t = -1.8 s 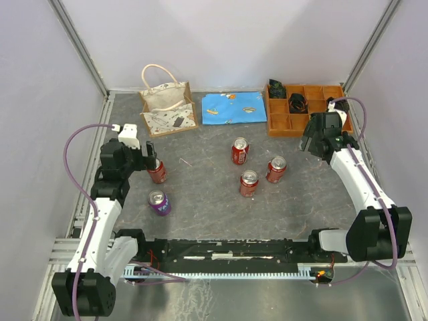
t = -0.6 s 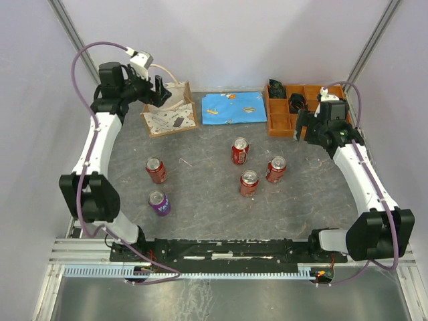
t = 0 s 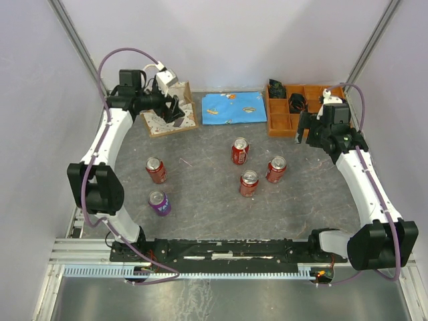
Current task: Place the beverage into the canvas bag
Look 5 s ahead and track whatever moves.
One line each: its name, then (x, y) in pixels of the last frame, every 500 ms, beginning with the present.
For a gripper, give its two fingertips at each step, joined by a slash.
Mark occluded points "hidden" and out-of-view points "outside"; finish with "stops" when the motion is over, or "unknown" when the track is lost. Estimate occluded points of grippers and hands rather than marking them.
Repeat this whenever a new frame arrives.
canvas bag with handles: (169, 108) (171, 112) (180, 125) (191, 140) (197, 143) (198, 143) (199, 141) (199, 142) (201, 146) (201, 155) (205, 163)
robot's left gripper: (173, 100)/(184, 114) (175, 108)/(177, 111) (198, 124)/(198, 124) (210, 128)/(210, 128) (221, 125)/(227, 134) (203, 95)/(217, 107) (175, 103)/(191, 110) (185, 126)/(194, 131) (189, 138)/(189, 138) (190, 151)/(190, 151) (192, 159)/(192, 159)
robot's right gripper: (297, 136)/(320, 139) (296, 138)/(320, 141) (291, 135)/(314, 138) (288, 134)/(310, 137) (288, 134)/(310, 137) (287, 135)/(309, 138) (287, 136)/(309, 139) (288, 138)/(311, 141) (288, 139)/(310, 141) (285, 145)/(307, 147) (284, 151)/(307, 153)

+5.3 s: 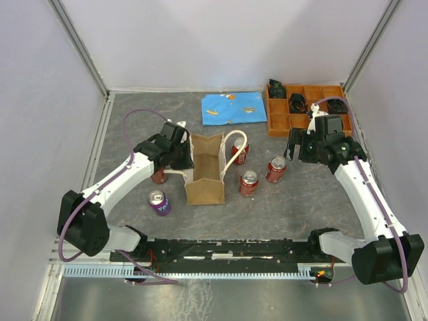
canvas bag with handles: (207, 168) (208, 176) (210, 185) (209, 186) (209, 186) (209, 185) (206, 188) stops
robot's left gripper: (193, 166)/(193, 166) (195, 173)/(195, 173) (195, 181)/(200, 180) (190, 168)/(209, 168) (193, 153)/(205, 155) (197, 158)/(197, 158) (182, 160)/(195, 162) (149, 128)/(171, 126) (143, 152)/(165, 153) (144, 161)/(166, 164) (145, 167)/(165, 170)
robot's right gripper: (284, 155)/(307, 157) (284, 159)/(307, 161) (284, 161)/(307, 163) (282, 157)/(305, 158) (280, 147)/(302, 148) (279, 146)/(302, 147) (278, 148)/(301, 149) (279, 148)/(301, 149) (278, 150)/(300, 151) stops

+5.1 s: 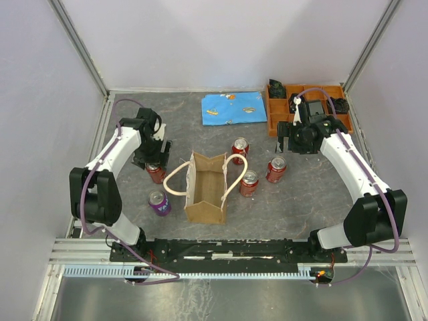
red cola can: (156, 171) (159, 153) (179, 124) (212, 145) (215, 158) (214, 167) (216, 171) (218, 173) (216, 173) (219, 172) (221, 172)
robot's left gripper: (146, 168)/(165, 171) (148, 159)/(163, 162) (162, 106)/(178, 111) (196, 131)/(208, 142) (201, 159)/(210, 173) (199, 164)/(208, 177) (205, 166)/(214, 179) (209, 165)/(218, 177) (207, 166)/(217, 178) (211, 165)/(221, 176) (212, 165)/(224, 177)

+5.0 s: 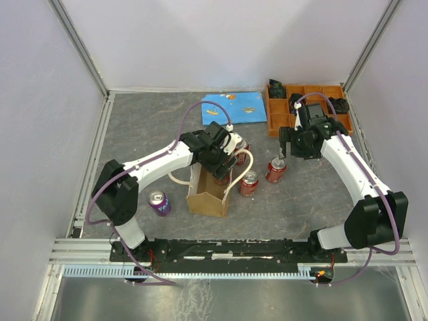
red cola can: (241, 151) (241, 151) (241, 151) (241, 151) (241, 151) (240, 151) (240, 146) (237, 131) (223, 130) (205, 149) (200, 162)
robot's left gripper: (211, 165)/(224, 177) (213, 158)/(229, 173) (190, 137)/(209, 149) (179, 158)/(197, 169) (181, 173)/(189, 177) (180, 175)/(187, 179) (178, 174)/(185, 178) stops
robot's right gripper: (280, 157)/(303, 158) (280, 157)/(303, 158) (277, 145)/(299, 146) (243, 130)/(263, 128) (231, 141)/(251, 138) (231, 149)/(250, 145) (235, 148)/(250, 144) (231, 127)/(246, 124) (222, 110)/(237, 109) (199, 146)/(214, 141) (194, 158)/(209, 152)

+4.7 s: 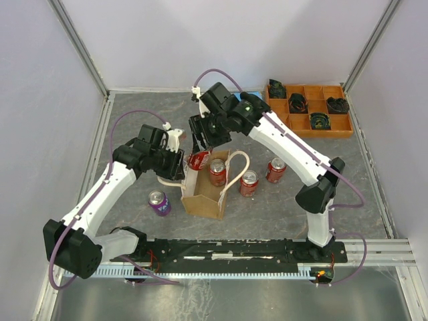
red cola can: (199, 159) (201, 164) (200, 168) (201, 173) stops
robot's left gripper: (177, 174)/(184, 177) (176, 173)/(183, 176) (176, 173)/(183, 176) (177, 174)/(184, 176) (178, 173)/(185, 175) (177, 173)/(185, 175) (177, 173)/(186, 175) (180, 168)/(188, 171) (173, 154)/(185, 160) (175, 155)/(187, 167) (182, 165)/(190, 180)
robot's right gripper: (195, 151)/(210, 146) (195, 160)/(210, 153) (194, 163)/(208, 156) (195, 170)/(207, 162) (195, 175)/(207, 166) (194, 176)/(207, 166) (193, 175)/(209, 161) (195, 165)/(209, 153) (207, 138)/(225, 129) (263, 144)/(286, 141) (269, 163)/(292, 163)

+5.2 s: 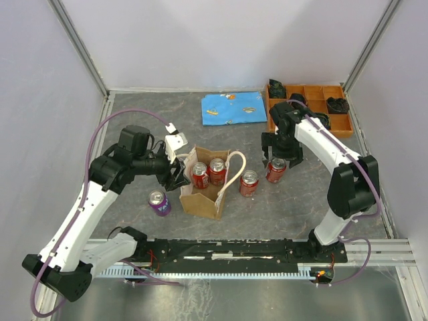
red cola can: (276, 169) (278, 166) (258, 134) (220, 140) (217, 158) (218, 174) (217, 183) (214, 186) stops
robot's left gripper: (182, 166)/(190, 181) (183, 166)/(191, 181) (187, 173)/(192, 189) (187, 181)/(189, 200) (189, 191)/(189, 210) (188, 197)/(187, 217) stops
robot's right gripper: (266, 166)/(289, 167) (270, 168)/(287, 169) (259, 112)/(277, 113) (215, 139)/(232, 135) (209, 157)/(225, 151) (208, 172)/(223, 164) (210, 185)/(225, 175) (207, 186)/(220, 176) (210, 189)/(223, 179) (203, 180)/(216, 169) (205, 189)/(217, 177)

